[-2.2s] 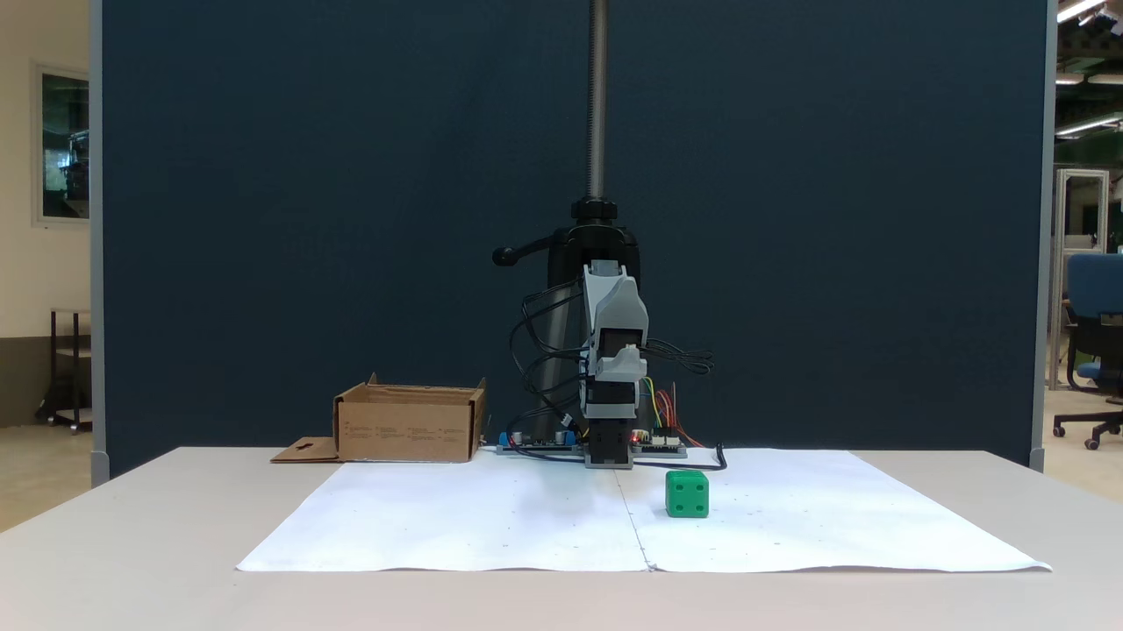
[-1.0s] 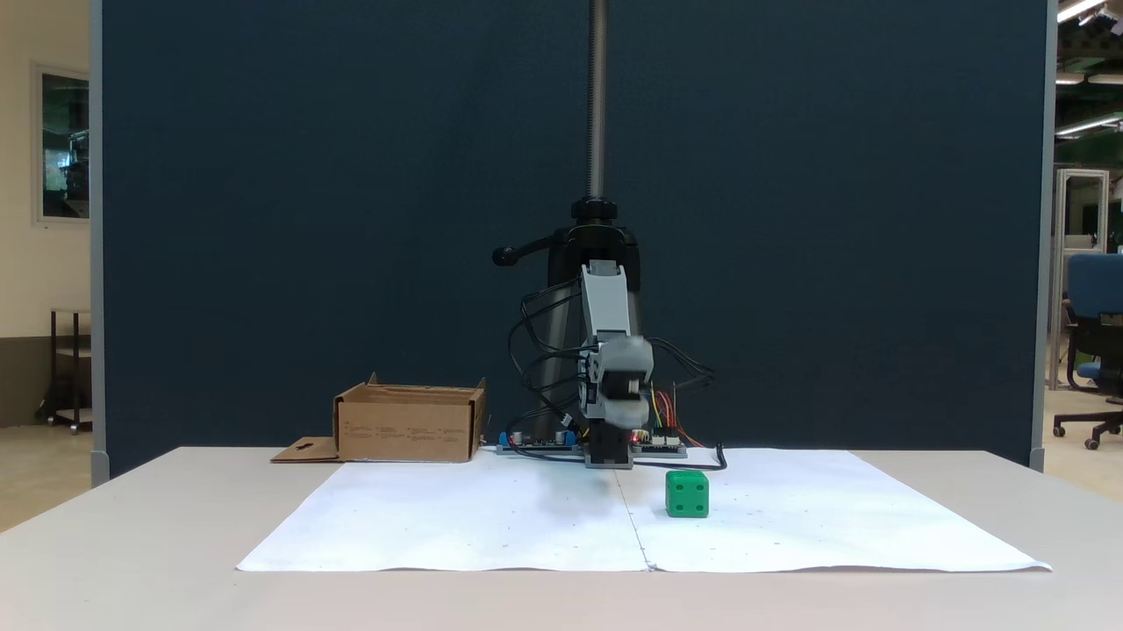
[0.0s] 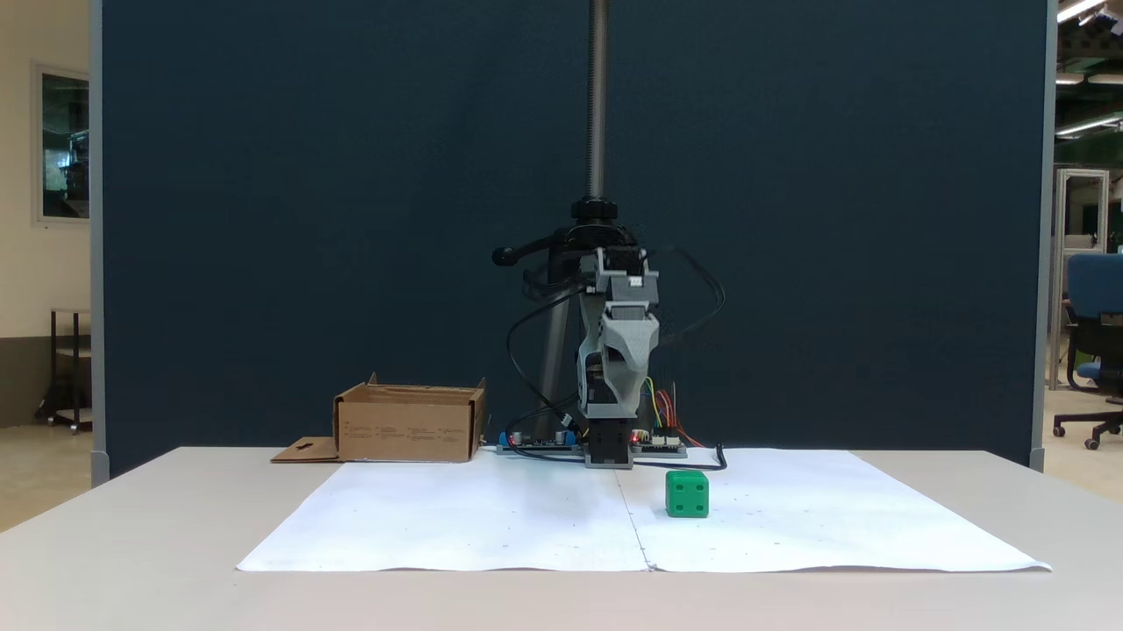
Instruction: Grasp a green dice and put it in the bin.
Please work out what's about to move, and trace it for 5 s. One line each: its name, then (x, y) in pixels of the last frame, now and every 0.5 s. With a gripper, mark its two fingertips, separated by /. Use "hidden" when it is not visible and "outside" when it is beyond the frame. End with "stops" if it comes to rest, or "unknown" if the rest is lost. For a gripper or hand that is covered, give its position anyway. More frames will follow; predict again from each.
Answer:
green dice: (686, 493) (686, 493) (686, 493) (686, 493) (686, 493) (686, 493) (686, 493) (686, 493) (670, 477) (629, 439) (473, 373)
gripper: (651, 379)/(643, 407) (667, 428)/(661, 427) (694, 457)/(688, 448) (699, 494)/(693, 480) (699, 503)/(695, 488) (704, 520)/(699, 503) (703, 529)/(699, 510) (702, 531)/(698, 514) (700, 526)/(698, 516) (644, 475)/(652, 475) (399, 341)/(420, 364)

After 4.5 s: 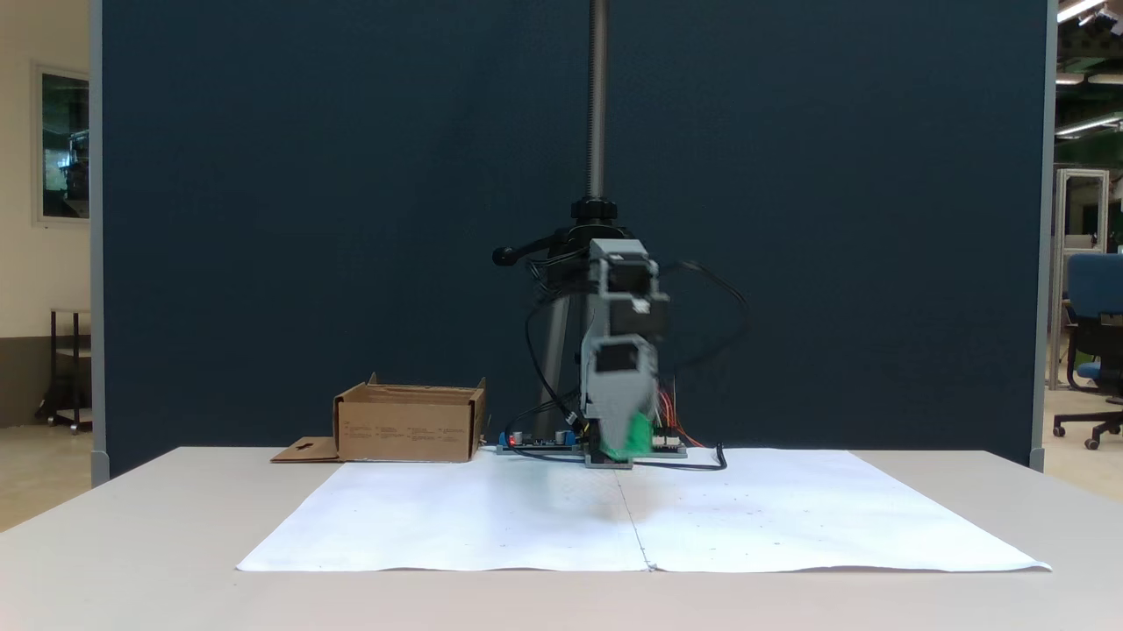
green dice: (626, 436) (462, 369) (402, 347) (412, 361) hidden hidden hidden hidden hidden hidden hidden
gripper: (636, 467)/(645, 469) (388, 341)/(408, 363) (367, 345)/(387, 361) (381, 363)/(401, 375) (378, 358)/(412, 377) (369, 339)/(402, 361) (389, 247)/(415, 290) (609, 213)/(613, 272) (635, 329)/(636, 381) (631, 409)/(631, 454) (628, 389)/(630, 441)

